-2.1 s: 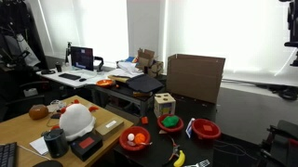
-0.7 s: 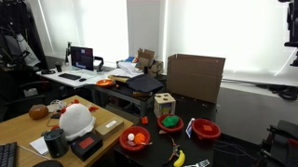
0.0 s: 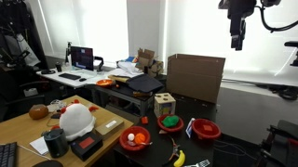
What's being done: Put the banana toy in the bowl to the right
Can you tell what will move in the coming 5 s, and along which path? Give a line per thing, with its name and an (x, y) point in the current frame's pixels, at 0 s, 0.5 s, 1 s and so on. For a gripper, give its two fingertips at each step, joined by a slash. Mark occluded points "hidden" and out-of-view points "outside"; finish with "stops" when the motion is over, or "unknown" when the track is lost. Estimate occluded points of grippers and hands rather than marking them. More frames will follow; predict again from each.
gripper: (238, 50)/(235, 48) (214, 54)/(213, 53) (207, 57)/(208, 56) (200, 61)/(200, 62) (188, 66)/(184, 69) (183, 82)/(176, 86) (179, 95)/(170, 97) (178, 103)/(169, 106) (184, 109)/(175, 113) stops

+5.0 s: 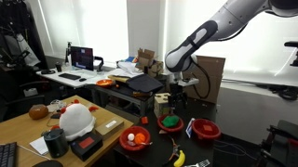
gripper: (185, 109)/(176, 113) (185, 110)/(176, 114) (182, 120)/(173, 124) (179, 139)/(167, 144) (182, 149)/(170, 154) (185, 152)/(173, 158) (191, 156)/(178, 162) (191, 158)/(178, 164) (188, 158)/(174, 161) (187, 157)/(173, 161) (186, 161)/(177, 163)

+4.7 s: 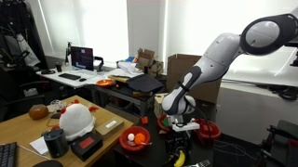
yellow toy banana: (180, 159) (181, 161) (180, 160) (185, 156) (186, 143) (191, 132) (196, 128) (206, 126) (210, 125) (207, 129) (205, 121)
gripper: (188, 159)/(174, 162) (184, 162)/(178, 163) (181, 159)/(176, 160) (185, 155)/(181, 156) (187, 142)/(183, 144) (192, 132)/(189, 133) (197, 127)/(193, 128) (207, 125)/(203, 126) (211, 124)/(207, 125) (209, 127)/(205, 129) (208, 122)/(204, 123)

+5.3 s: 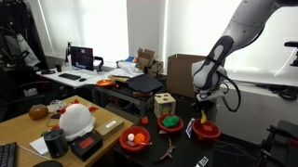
yellow toy banana: (203, 117) (198, 116) (199, 117) (201, 121) (201, 130) stops
gripper: (206, 116)/(201, 117) (200, 115)/(196, 116) (201, 116)/(197, 117) (204, 118)/(199, 119) (208, 117)/(197, 121) (199, 118)/(188, 122) (198, 111)/(188, 114) (208, 109)/(199, 111) (217, 103)/(208, 104) (220, 97)/(211, 98) (224, 98)/(216, 99)

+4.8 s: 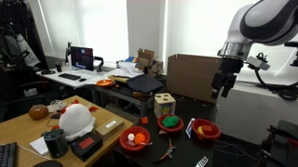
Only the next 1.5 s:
gripper: (223, 97)/(214, 98) (227, 99)/(219, 102) stops

